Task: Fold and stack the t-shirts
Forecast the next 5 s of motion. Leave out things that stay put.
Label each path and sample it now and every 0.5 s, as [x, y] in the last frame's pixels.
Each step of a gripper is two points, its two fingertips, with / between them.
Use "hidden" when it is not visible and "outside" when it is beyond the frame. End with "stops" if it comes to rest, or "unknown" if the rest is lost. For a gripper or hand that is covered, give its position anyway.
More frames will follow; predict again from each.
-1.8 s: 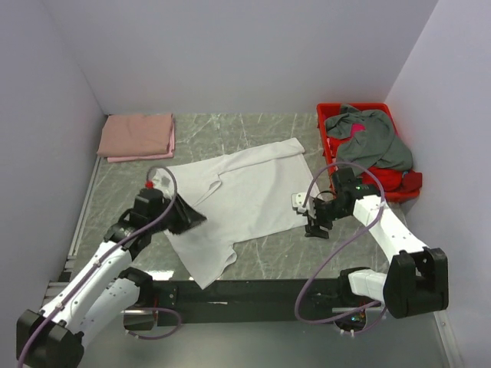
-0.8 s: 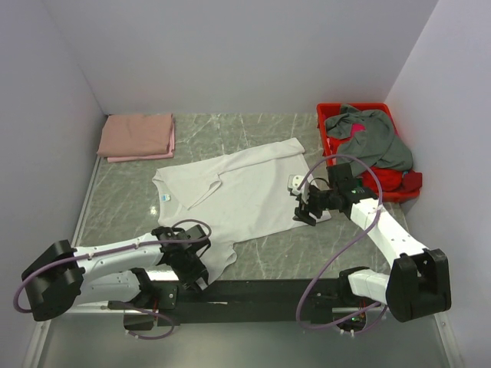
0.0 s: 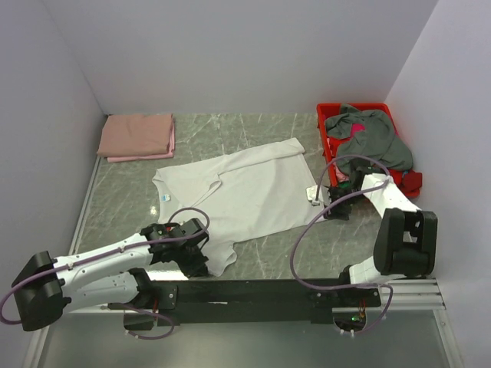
white t-shirt: [236, 199] [236, 199] [237, 198] [238, 191] [237, 187] stops
robot's left gripper: [208, 273]/[208, 273] [206, 271]/[206, 271] [203, 257]/[203, 257] [188, 221]/[188, 221] [177, 196]/[177, 196] [174, 193]/[174, 193] [175, 194]/[175, 194] [174, 194]/[174, 194] [175, 187]/[175, 187] [175, 178]/[175, 178] [175, 180]/[175, 180]
robot's right gripper: [328, 219]/[325, 204] [329, 225]/[325, 215] [327, 218]/[327, 217] [331, 213]/[331, 213] [328, 204]/[328, 204] [325, 202]/[325, 202] [322, 196]/[322, 196] [318, 188]/[318, 188] [318, 179]/[318, 179] [316, 177]/[316, 177] [316, 175]/[316, 175]

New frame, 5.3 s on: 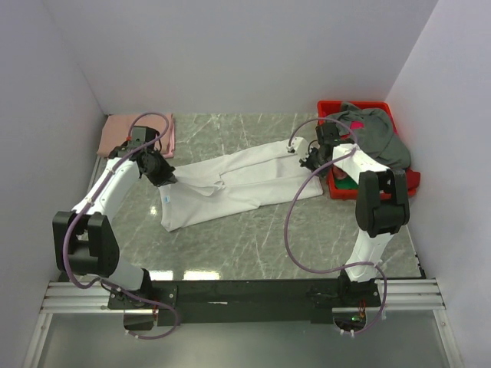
robot's left gripper: [175, 181]/[175, 181] [175, 177]/[175, 177] [175, 176]/[175, 176] [169, 172]/[178, 166] [162, 154]/[177, 146] [159, 208]/[172, 197] [156, 225]/[166, 210] [157, 229]/[167, 214] [161, 233]/[170, 219] stops
robot's right gripper: [315, 174]/[315, 174] [314, 175]/[314, 175] [315, 176]/[315, 176] [311, 174]/[314, 169] [295, 167]/[299, 159] [234, 190]/[235, 181] [209, 185]/[213, 176] [211, 178]/[211, 178] [213, 171]/[214, 169] [205, 188]/[211, 177] [209, 178]/[212, 174]

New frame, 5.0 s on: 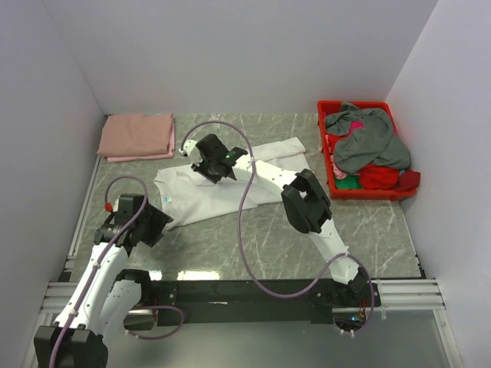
robot's left gripper: [162, 234]/[171, 219] [162, 234]/[171, 219] [162, 234]/[171, 220] [162, 234]/[171, 220] [161, 234]/[170, 220] [162, 233]/[171, 219] [169, 233]/[176, 220] [166, 226]/[172, 216] [163, 223]/[167, 217] [161, 224]/[163, 221] [155, 221]/[155, 221]
robot's right gripper: [209, 178]/[212, 174] [204, 182]/[211, 170] [200, 183]/[207, 172] [208, 183]/[211, 178] [215, 178]/[219, 171] [218, 173]/[226, 161] [245, 171]/[249, 156] [277, 221]/[274, 204] [298, 213]/[297, 199] [305, 202]/[303, 192] [314, 200]/[314, 200]

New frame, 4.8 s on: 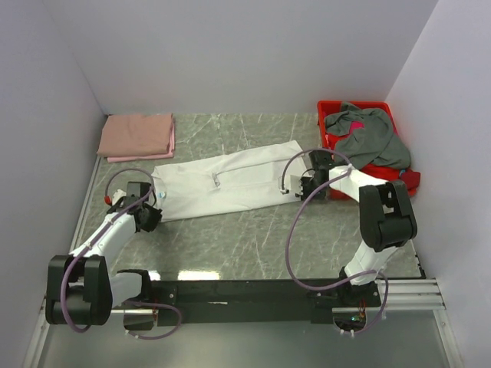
white t-shirt: [232, 183] [238, 195] [241, 203] [242, 206] [242, 206] [241, 205] [244, 198] [247, 193] [247, 192] [247, 192] [241, 202]
robot's left gripper: [157, 222]/[158, 220] [155, 222]/[155, 222] [153, 226]/[160, 216] [151, 212]/[164, 196] [164, 170]/[174, 165] [175, 174]/[181, 172] [193, 153]/[194, 153] [208, 129]/[223, 127] [116, 74]/[143, 63] [125, 178]/[148, 163] [144, 198]/[161, 180]
robot's right gripper: [311, 197]/[311, 197] [319, 218]/[319, 218] [325, 249]/[324, 239] [310, 217]/[313, 204] [296, 205]/[300, 195] [297, 204]/[301, 195] [298, 204]/[303, 195] [276, 223]/[278, 211] [244, 225]/[248, 212] [237, 221]/[240, 214] [225, 228]/[225, 228]

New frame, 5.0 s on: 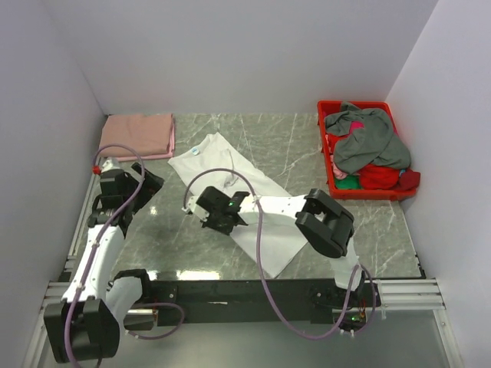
white t-shirt: [240, 202] [242, 208] [243, 206] [240, 201] [239, 197] [239, 197] [241, 198] [252, 203] stops
robot's left gripper: [146, 197]/[162, 180] [167, 187]/[176, 176] [181, 163]/[185, 160] [194, 147]/[205, 141] [164, 149]/[178, 142] [160, 146]/[177, 139] [162, 168]/[179, 163] [189, 198]/[204, 193] [223, 215]/[236, 223] [209, 220]/[223, 222] [207, 223]/[222, 225]
robot's right gripper: [222, 229]/[222, 229] [243, 199]/[249, 187] [260, 185]/[266, 175] [260, 186]/[267, 177] [259, 177]/[268, 172] [266, 189]/[276, 187] [276, 195]/[276, 195] [282, 201]/[295, 197] [290, 202]/[296, 190] [277, 219]/[283, 211] [280, 217]/[280, 217]

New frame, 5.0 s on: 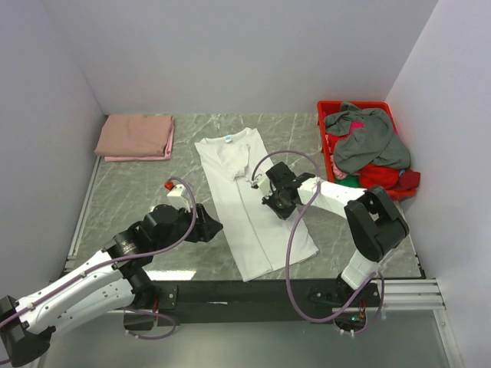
white t-shirt: [252, 203] [252, 203] [252, 203] [252, 203] [252, 203] [252, 204] [252, 205] [252, 205] [252, 204] [250, 199] [247, 190]
robot's left gripper: [207, 223]/[222, 225] [211, 227]/[227, 229] [229, 203]/[245, 220] [252, 269]/[253, 287] [256, 264]/[257, 280] [256, 266]/[257, 278] [257, 269]/[257, 277] [256, 267]/[256, 267] [257, 263]/[257, 263] [255, 262]/[255, 262] [243, 220]/[243, 220]
robot's right gripper: [280, 217]/[280, 217] [276, 224]/[279, 219] [300, 211]/[301, 190] [310, 256]/[302, 238] [310, 256]/[302, 238] [310, 255]/[302, 239] [310, 255]/[303, 239] [312, 258]/[303, 242] [308, 263]/[301, 253] [301, 256]/[301, 256] [285, 205]/[285, 205]

